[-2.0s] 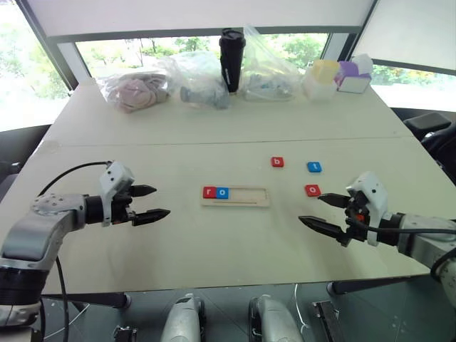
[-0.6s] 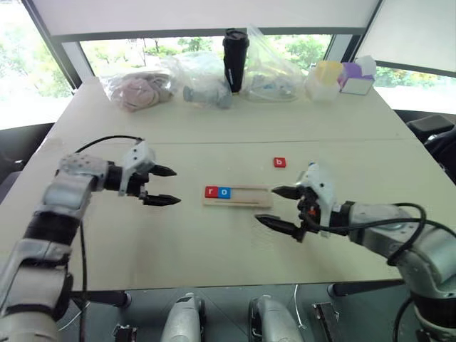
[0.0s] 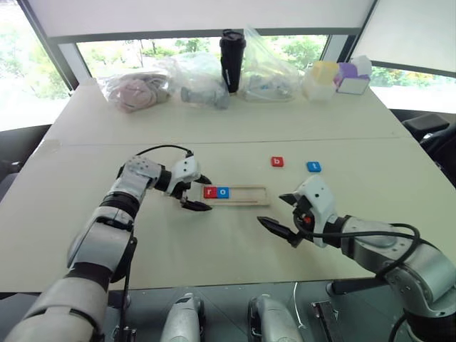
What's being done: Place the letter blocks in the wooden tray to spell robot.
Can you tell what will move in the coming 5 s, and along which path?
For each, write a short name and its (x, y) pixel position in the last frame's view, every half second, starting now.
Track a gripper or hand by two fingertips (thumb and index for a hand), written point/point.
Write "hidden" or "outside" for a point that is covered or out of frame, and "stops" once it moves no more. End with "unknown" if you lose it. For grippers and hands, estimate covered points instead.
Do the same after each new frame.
wooden tray: (235, 196) (237, 201) (237, 207) (237, 214) (238, 214) (234, 214) stops
red letter r block: (210, 192) (211, 198) (211, 204) (210, 211) (212, 211) (208, 209) stops
blue letter o block: (223, 192) (224, 198) (224, 204) (224, 211) (225, 211) (222, 210) stops
red letter b block: (277, 162) (278, 162) (277, 162) (276, 162) (277, 162) (274, 162) (271, 161) (271, 161) (269, 160) (295, 157) (302, 202)
blue letter t block: (313, 167) (315, 167) (313, 167) (312, 167) (313, 167) hidden hidden hidden (304, 164) hidden (307, 165)
left gripper: (212, 183)/(212, 209) (214, 187)/(216, 212) (214, 194)/(215, 219) (214, 202)/(215, 227) (214, 199)/(214, 228) (190, 180)/(195, 212) (179, 174)/(190, 204) (181, 183)/(192, 214) (184, 188)/(194, 220) (182, 185)/(192, 216) (187, 185)/(195, 216)
right gripper: (279, 197)/(256, 217) (286, 195)/(264, 215) (293, 195)/(271, 214) (300, 196)/(277, 213) (301, 197)/(279, 214) (295, 165)/(271, 178) (294, 140)/(268, 154) (280, 152)/(260, 160) (276, 157)/(262, 161) (301, 154)/(288, 159) (309, 197)/(294, 203)

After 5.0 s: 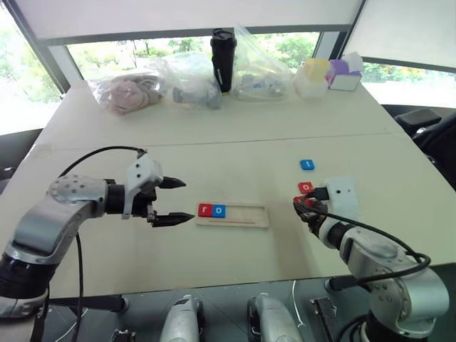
red letter b block: (302, 202) (299, 219) (298, 222) (296, 222) (297, 222) (297, 222) (297, 222) (281, 192) (240, 194) (235, 208) (236, 208)
left gripper: (187, 185)/(195, 216) (186, 188)/(193, 219) (185, 190)/(192, 222) (183, 189)/(187, 221) (183, 198)/(187, 231) (184, 199)/(189, 232) (184, 198)/(189, 232) (184, 197)/(190, 229) (185, 192)/(192, 224) stops
right gripper: (309, 197)/(294, 203) (307, 216)/(291, 222) (304, 209)/(286, 219) (339, 197)/(327, 226) (314, 202)/(317, 234) (300, 209)/(306, 237) (299, 214)/(301, 230) (285, 185)/(286, 201) (244, 188)/(244, 203) (239, 200)/(239, 215) (238, 193)/(238, 214)

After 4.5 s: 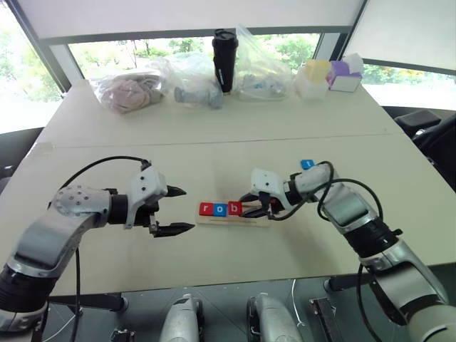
wooden tray: (233, 214) (233, 217) (234, 219) (233, 221) (232, 222) stops
red letter b block: (235, 208) (236, 208) (236, 208) (236, 210) (235, 214) (233, 219) stops
red letter o block: hidden hidden hidden (308, 188) hidden hidden hidden hidden (308, 188) (304, 198) (301, 207)
right gripper: (239, 200)/(239, 215) (238, 193)/(238, 214) (237, 187)/(237, 213) (237, 179)/(237, 208) (238, 180)/(237, 208) (239, 181)/(237, 209) (261, 177)/(252, 202) (297, 168)/(279, 187) (321, 169)/(296, 181) (315, 184)/(294, 194) (310, 200)/(292, 206)

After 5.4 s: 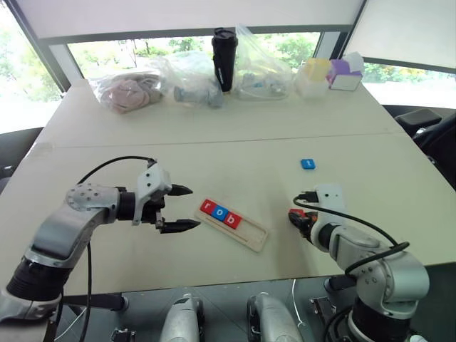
red letter o block: (296, 214) (298, 217) (297, 216) (296, 215) (297, 214) (265, 214) (248, 221) (247, 223) (247, 225) stops
left gripper: (193, 192)/(201, 223) (190, 192)/(199, 223) (190, 193)/(195, 224) (187, 196)/(192, 228) (185, 198)/(191, 230) (189, 196)/(194, 228) stops
right gripper: (305, 210)/(289, 214) (331, 172)/(302, 192) (317, 202)/(307, 229) (300, 202)/(296, 232) (301, 206)/(299, 224) (269, 210)/(262, 223) (254, 217)/(245, 229) (253, 219)/(244, 232) (259, 206)/(246, 225) (266, 193)/(248, 218) (287, 175)/(270, 193)
human hand: outside outside outside (430, 128)/(406, 132) (420, 128)/(407, 132) (416, 126)/(406, 126) (412, 126)/(405, 123) (409, 128)/(403, 125) (406, 126)/(399, 123) (402, 124)/(395, 120) (400, 122)/(392, 118)

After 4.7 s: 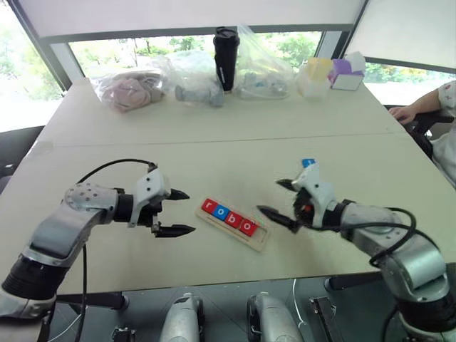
blue letter t block: (309, 164) (309, 163) (309, 162) (321, 173) (312, 206) (303, 215) (302, 216) (302, 215) (300, 215) (289, 216) (264, 229)
left gripper: (190, 197)/(196, 229) (190, 194)/(197, 225) (190, 190)/(198, 222) (191, 191)/(199, 223) (199, 190)/(205, 221) (198, 190)/(204, 221) (196, 193)/(200, 225) (194, 195)/(196, 229) (193, 195)/(195, 230) (192, 195)/(195, 230) (195, 193)/(199, 227)
right gripper: (275, 182)/(256, 207) (295, 170)/(279, 183) (316, 159)/(301, 160) (327, 170)/(311, 172) (319, 203)/(299, 203) (313, 196)/(289, 201) (316, 180)/(294, 201) (316, 207)/(310, 234) (305, 207)/(302, 229) (295, 210)/(292, 226) (271, 224)/(265, 239)
human hand: (400, 123)/(393, 119) (399, 122)/(392, 118) (398, 120)/(390, 116) (398, 118)/(390, 113) outside outside (381, 100)/(376, 95) outside outside (382, 90)/(378, 91) (388, 87)/(383, 88)

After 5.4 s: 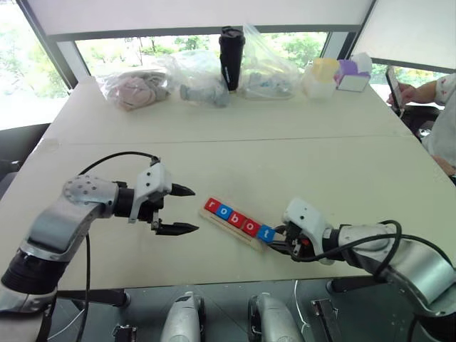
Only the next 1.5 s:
smartphone: (395, 90) (399, 112) (398, 117) (400, 117)
right gripper: (273, 229)/(267, 244) (271, 229)/(264, 244) (269, 226)/(262, 240) (274, 214)/(262, 241)
human hand: (400, 88)/(391, 93) (404, 110)/(401, 115) (401, 113)/(401, 119) (401, 113)/(402, 119)

